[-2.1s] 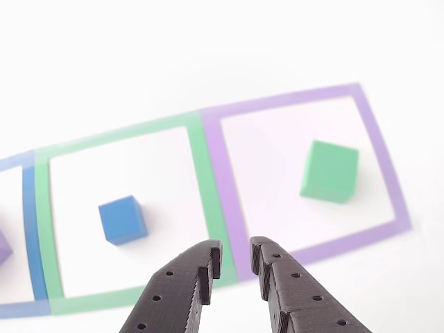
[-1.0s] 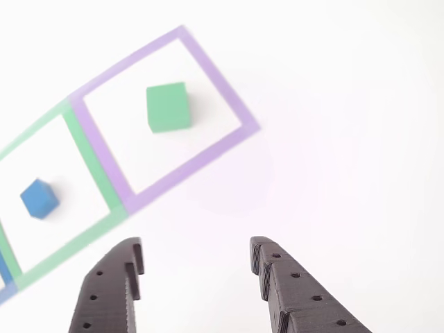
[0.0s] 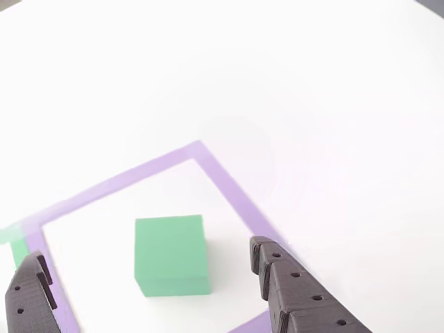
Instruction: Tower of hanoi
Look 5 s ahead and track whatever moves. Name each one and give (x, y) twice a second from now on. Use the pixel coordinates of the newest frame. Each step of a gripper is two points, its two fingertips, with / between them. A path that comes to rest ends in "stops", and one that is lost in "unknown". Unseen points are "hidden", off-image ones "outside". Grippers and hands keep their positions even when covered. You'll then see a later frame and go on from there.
green cube: (172, 256) (122, 259) (143, 253) (161, 254) (174, 257) (182, 256) (194, 252) (201, 250) stops
black robot gripper: (38, 254)/(255, 240) (43, 252)/(255, 240) (44, 251)/(255, 240) (61, 248)/(255, 240) (83, 244)/(255, 240) (99, 242)/(255, 240) (133, 240)/(255, 240) (147, 240)/(256, 240) stops

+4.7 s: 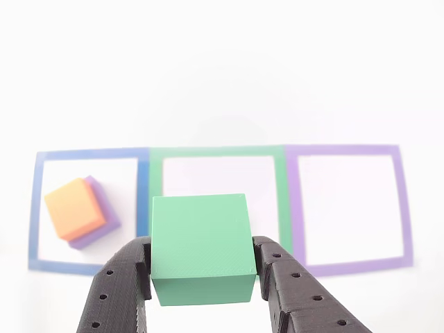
green cube: (203, 250) (203, 250) (203, 250) (203, 250) (203, 250) (203, 250) (203, 250) (195, 252) (196, 274) (204, 309) (134, 195)
small blue cube: hidden (312, 225) (343, 269) (385, 330) hidden hidden hidden hidden hidden hidden (281, 217)
black robot gripper: (148, 240)/(256, 240) (148, 240)/(256, 240) (148, 240)/(256, 240) (148, 240)/(256, 240) (148, 240)/(256, 240) (148, 240)/(256, 240) (148, 240)/(256, 240) (128, 241)/(255, 240) (92, 243)/(255, 240) (122, 242)/(255, 240) (202, 243)/(255, 240)

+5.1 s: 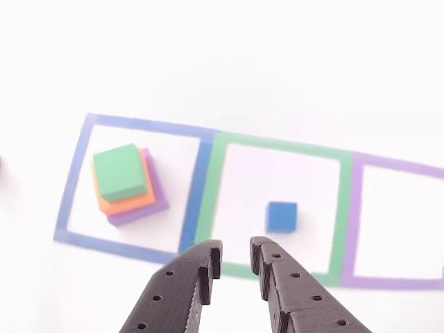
small blue cube: (281, 217) (242, 253) (202, 288) (169, 321) (182, 315) (168, 301) (168, 290) (184, 284) (184, 277) (194, 270) (206, 264)
black robot gripper: (218, 243)/(255, 240) (159, 245)/(255, 240) (99, 248)/(255, 240) (49, 250)/(255, 240) (46, 250)/(255, 240) (51, 249)/(255, 240) (59, 248)/(255, 240) (71, 246)/(255, 240) (89, 244)/(255, 240) (121, 241)/(255, 240) (152, 240)/(255, 240)

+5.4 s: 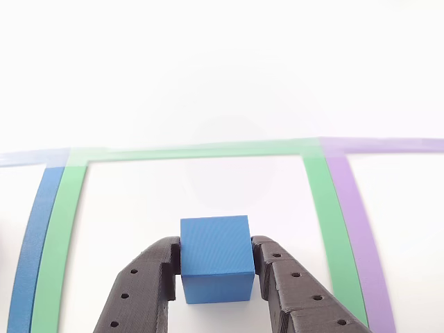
green cube: hidden hidden (17, 319) (156, 275) (208, 252) (212, 267) (218, 291) (204, 298) (207, 286) (206, 280) (206, 306)
small blue cube: (217, 259) (217, 259) (217, 259) (217, 259) (217, 259) (217, 259) (217, 259) (217, 259) (217, 259) (216, 260) (212, 296)
black robot gripper: (177, 240)/(255, 240) (177, 240)/(255, 240) (177, 240)/(255, 240) (177, 240)/(255, 240) (177, 240)/(255, 240) (177, 240)/(255, 240) (177, 240)/(255, 240) (177, 240)/(255, 240) (177, 240)/(255, 240) (135, 240)/(255, 240) (162, 241)/(255, 240)

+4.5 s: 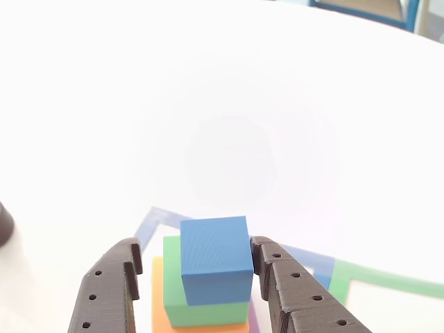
green cube: (206, 280) (206, 306) (206, 332) (217, 291) (212, 283) (190, 287) (172, 307) (122, 289) (84, 291) (46, 292) (15, 292)
small blue cube: (216, 260) (212, 296) (207, 332) (217, 285) (205, 272) (171, 273) (149, 297) (97, 284) (62, 293) (28, 303) (0, 309)
black robot gripper: (135, 240)/(255, 240) (162, 241)/(255, 240) (189, 241)/(255, 240) (212, 242)/(255, 240) (221, 243)/(255, 240) stops

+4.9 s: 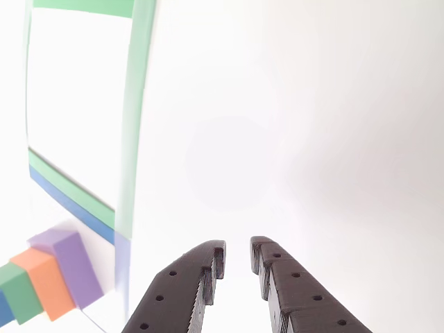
green cube: (16, 293) (12, 286) (8, 279) stops
small blue cube: (0, 310) (0, 305) (0, 300) stops

